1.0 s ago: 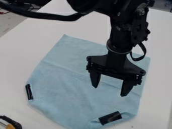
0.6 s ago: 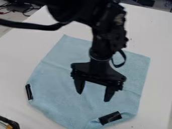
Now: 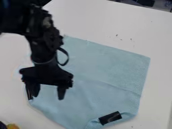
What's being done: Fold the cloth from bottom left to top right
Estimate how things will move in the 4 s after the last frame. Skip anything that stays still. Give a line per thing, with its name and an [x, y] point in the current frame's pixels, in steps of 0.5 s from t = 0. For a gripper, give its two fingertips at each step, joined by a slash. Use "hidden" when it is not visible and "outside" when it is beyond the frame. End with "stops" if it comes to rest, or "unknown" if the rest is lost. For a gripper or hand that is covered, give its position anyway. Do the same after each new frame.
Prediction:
light blue cloth with black tape: [89, 82] [90, 82] [90, 82] [90, 82] [93, 82] [82, 84] [88, 82] [97, 78] [100, 78]
black robot gripper: [35, 97]/[61, 100] [23, 94]/[47, 94] [27, 96]/[47, 94] [31, 98]/[47, 95] [39, 96]/[47, 94] [26, 89]/[33, 88] [45, 62]/[51, 62] [86, 50]/[93, 50] [104, 58]/[111, 58]

